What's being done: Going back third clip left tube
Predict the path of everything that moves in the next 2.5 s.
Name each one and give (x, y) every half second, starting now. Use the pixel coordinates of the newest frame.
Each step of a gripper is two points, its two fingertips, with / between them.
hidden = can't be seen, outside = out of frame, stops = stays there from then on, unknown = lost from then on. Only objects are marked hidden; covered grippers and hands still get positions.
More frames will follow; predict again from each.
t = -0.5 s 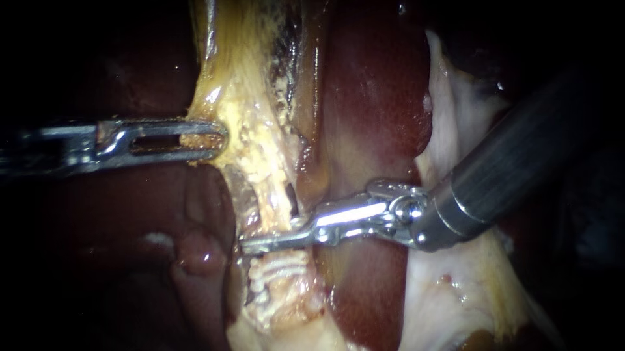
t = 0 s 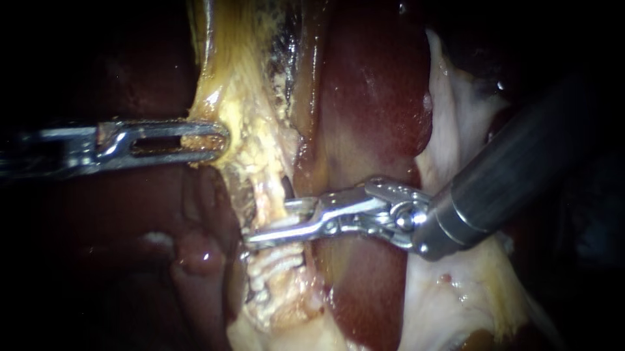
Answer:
white surgical clip: (275, 224) (301, 220) (333, 207) (327, 204) (293, 212) (273, 217)
yellowish tissue duct: (270, 213) (288, 210) (309, 204) (305, 204) (284, 209) (270, 213)
right gripper: (246, 239)/(257, 207) (288, 248)/(281, 196) (329, 240)/(317, 178) (350, 232)/(340, 168) (359, 233)/(348, 167) (364, 233)/(353, 167)

